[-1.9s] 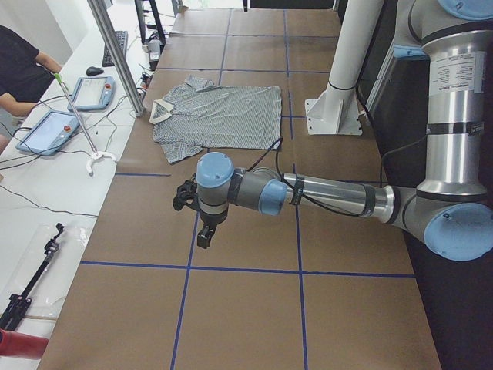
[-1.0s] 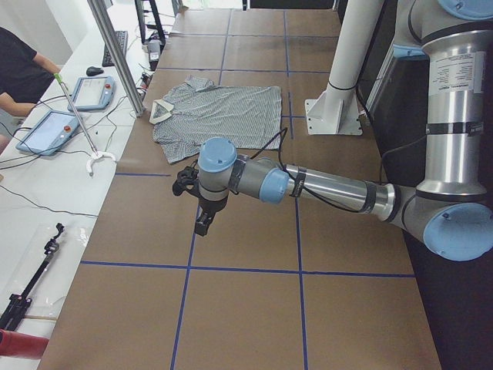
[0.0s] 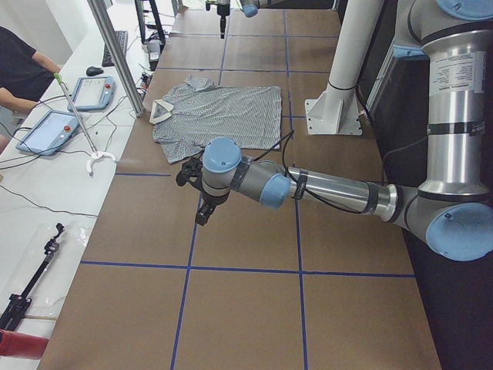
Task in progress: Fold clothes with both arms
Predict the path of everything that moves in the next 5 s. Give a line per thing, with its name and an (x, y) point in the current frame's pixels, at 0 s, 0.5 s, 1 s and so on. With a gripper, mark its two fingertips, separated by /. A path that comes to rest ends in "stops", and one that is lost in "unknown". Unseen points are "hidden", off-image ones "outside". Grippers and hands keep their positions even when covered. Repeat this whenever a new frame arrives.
robot's left gripper: (204, 220)/(219, 198) (205, 214)/(218, 191) (204, 214)/(217, 191) (204, 215)/(217, 192) (205, 215)/(218, 192) (205, 213)/(218, 191) (205, 213)/(218, 191) (205, 214)/(218, 191) (202, 213)/(215, 190) (190, 191)/(198, 168) (173, 182)/(183, 161)
robot's right gripper: (223, 42)/(224, 38) (199, 65)/(203, 59) (190, 74)/(194, 69) (192, 81)/(196, 75) (193, 80)/(194, 79) (195, 78)/(195, 78) (200, 88)/(200, 88) (191, 95)/(191, 95) (186, 96)/(188, 93) (190, 86)/(194, 78) (206, 71)/(209, 65)

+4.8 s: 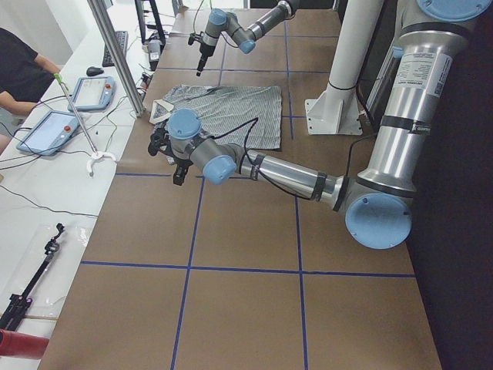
robot's left gripper: (180, 181)/(189, 159) (166, 176)/(174, 158) (163, 167)/(171, 152) (163, 166)/(170, 154) (165, 165)/(170, 157) (168, 165)/(173, 157) (172, 160)/(172, 160) (174, 139)/(174, 139) (180, 126)/(180, 126) (172, 131)/(172, 131) (172, 131)/(172, 130)
robot's right gripper: (200, 77)/(203, 70) (216, 62)/(218, 56) (223, 62)/(224, 57) (222, 64)/(223, 59) stops

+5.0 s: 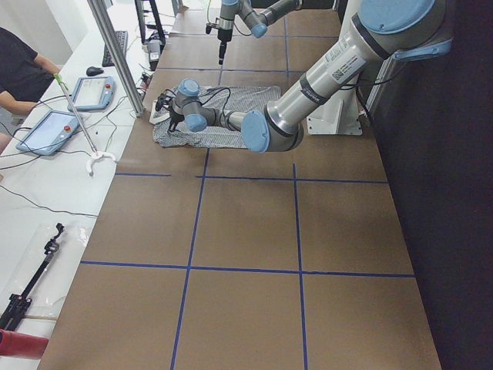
robot's left gripper: (172, 131)/(172, 130) (174, 126)/(178, 117) (195, 127)/(199, 117) (203, 137)/(207, 123) (204, 139)/(207, 124) (204, 140)/(207, 126) (204, 141)/(207, 127) (206, 141)/(208, 126) (236, 138)/(237, 120) (266, 143)/(263, 127) (274, 150)/(271, 138)
robot's right gripper: (222, 66)/(223, 61) (223, 65)/(225, 60) (243, 82)/(249, 78) (266, 89)/(273, 84) (277, 91)/(283, 86) (279, 91)/(283, 88) (279, 90)/(281, 89) (280, 88)/(280, 88) (281, 83)/(281, 83) stops

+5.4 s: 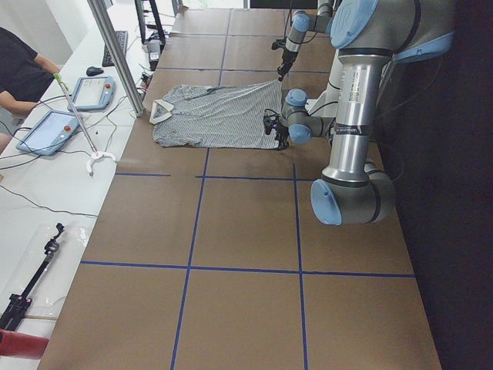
striped polo shirt: (219, 116) (226, 115) (234, 113) (235, 114) (231, 116) (225, 116) (219, 115) stops
robot's left gripper: (279, 150)/(277, 140) (280, 146)/(280, 145) (289, 131)/(288, 131) (313, 119)/(313, 119) (275, 113)/(275, 113) (227, 128)/(227, 128) (205, 139)/(205, 139) (199, 141)/(199, 141) (197, 143)/(197, 142) (198, 140)/(198, 139) (202, 141)/(202, 138)
robot's right gripper: (281, 82)/(281, 82) (281, 82)/(281, 82) (285, 80)/(286, 80) (297, 70)/(297, 70) (267, 71)/(267, 71) (227, 79)/(227, 79) (204, 78)/(204, 78) (198, 83)/(198, 83) (199, 87)/(201, 86) (208, 84)/(211, 82) (231, 86)/(236, 83)

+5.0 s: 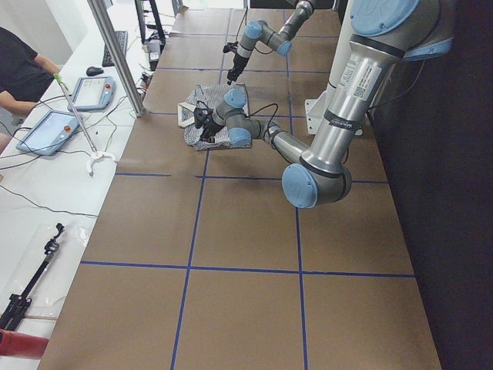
striped polo shirt: (217, 116) (217, 116) (217, 116) (217, 116) (225, 111) (236, 104) (243, 102) (250, 102) stops
robot's left gripper: (202, 141)/(202, 138) (203, 140)/(203, 137) (203, 139)/(203, 136) (203, 139)/(202, 136) (203, 139)/(202, 136) (203, 139)/(202, 136) (207, 134)/(206, 130) (227, 123)/(226, 119) (259, 124)/(257, 119) (264, 134)/(262, 128) (264, 138)/(261, 132)
robot's right gripper: (229, 86)/(234, 83) (238, 86)/(243, 82) (242, 87)/(247, 84) (244, 89)/(248, 87) (246, 85)/(246, 85) (267, 75)/(267, 75) (302, 73)/(303, 73) (291, 71)/(296, 67) (265, 66)/(274, 62) (260, 67)/(269, 63) (260, 68)/(268, 64)

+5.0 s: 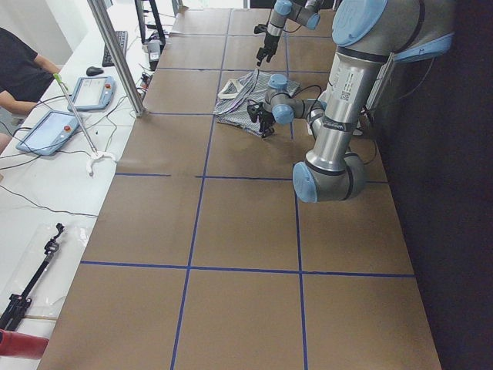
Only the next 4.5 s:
striped polo shirt: (253, 102) (253, 102) (253, 103) (252, 105) (242, 112) (229, 120) (222, 125) stops
robot's left gripper: (264, 138)/(261, 132) (263, 138)/(261, 134) (259, 136)/(259, 136) (250, 137)/(250, 137) (224, 141)/(224, 141) (183, 139)/(183, 139) (163, 145)/(163, 144) (164, 143)/(164, 139) (168, 146)/(168, 141) (170, 147)/(171, 143)
robot's right gripper: (260, 68)/(268, 64) (259, 68)/(268, 64) (259, 68)/(268, 65) (259, 68)/(268, 64) (257, 66)/(266, 63) (255, 65)/(264, 62) (253, 62)/(262, 60) (247, 70)/(256, 69) (249, 88)/(254, 83) (259, 103)/(256, 93)

